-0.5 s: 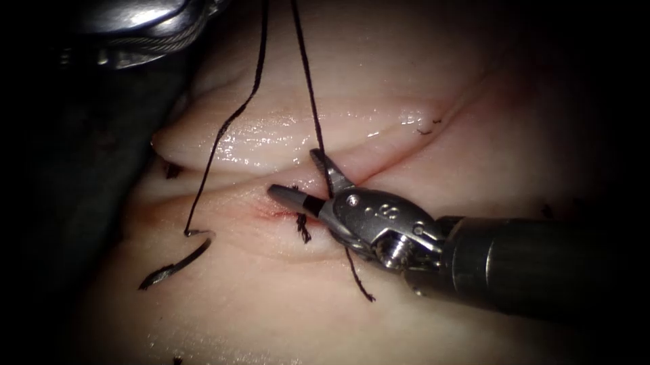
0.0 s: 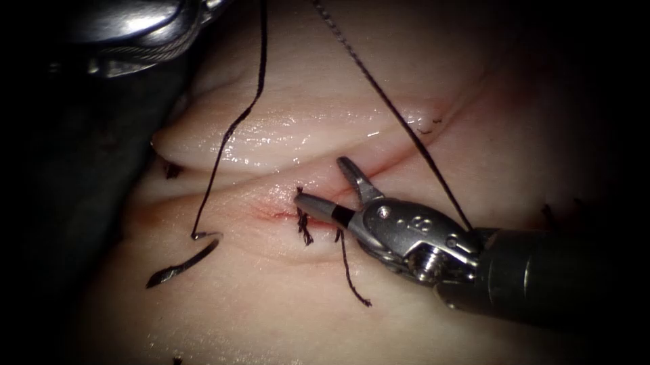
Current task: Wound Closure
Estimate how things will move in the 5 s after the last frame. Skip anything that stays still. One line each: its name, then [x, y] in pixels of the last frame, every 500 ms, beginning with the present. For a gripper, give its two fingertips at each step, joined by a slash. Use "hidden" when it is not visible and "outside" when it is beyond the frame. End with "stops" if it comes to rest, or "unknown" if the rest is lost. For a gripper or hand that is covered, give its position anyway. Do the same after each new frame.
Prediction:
curved suture needle: [187, 264] [189, 278] [191, 292] [188, 290] [228, 306] [236, 310] stops
long black suture thread: [325, 86] hidden hidden [148, 319] [453, 317] [514, 317] stops
left gripper: outside outside outside [143, 128]/[173, 283] [206, 168]/[214, 297] [253, 192]/[261, 289] [294, 214]/[303, 287] [331, 239]/[337, 305] [369, 265]/[371, 322] [370, 275]/[371, 304] [369, 278]/[369, 289]
right gripper: [340, 159]/[297, 199] [433, 164]/[392, 206] [525, 169]/[487, 213] [509, 172]/[472, 216] [502, 179]/[465, 224] [495, 191]/[460, 240] [486, 201]/[453, 253] [474, 206]/[442, 259] [462, 210]/[431, 265] [451, 211]/[423, 267] [421, 209]/[401, 268]

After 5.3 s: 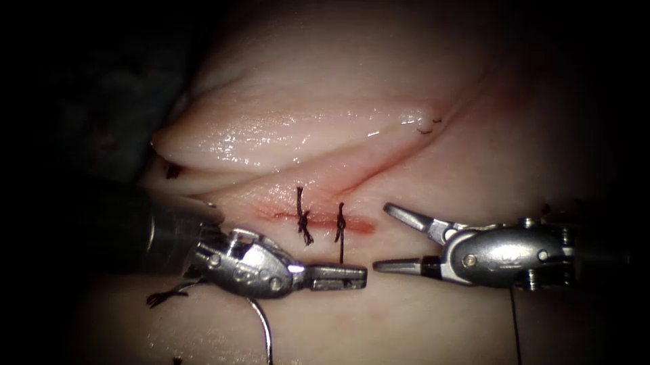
curved suture needle: [236, 310] [236, 310] [236, 310] [236, 310] [236, 310] [233, 310] [219, 309] [205, 307] [191, 306] [191, 307] [189, 313]
short black suture tail: [345, 279] [344, 280] [348, 283] [348, 287] [343, 297] [339, 305] [349, 305] [355, 304] stops
left gripper: [367, 272]/[366, 283] [366, 273]/[365, 285] [372, 280]/[372, 291] [373, 285]/[373, 295] [371, 296]/[370, 309] [364, 301]/[365, 319] [351, 277]/[357, 321] [324, 270]/[334, 330] [287, 275]/[299, 345] [243, 217]/[252, 270] [220, 184]/[233, 245]
right gripper: [386, 207]/[374, 267] [333, 218]/[326, 272] [304, 218]/[303, 271] [285, 229]/[283, 255] [304, 240]/[301, 259] [407, 246]/[395, 305] [466, 237]/[446, 298] [485, 231]/[462, 294] [478, 226]/[454, 292] [422, 212]/[397, 283] [426, 202]/[402, 273]

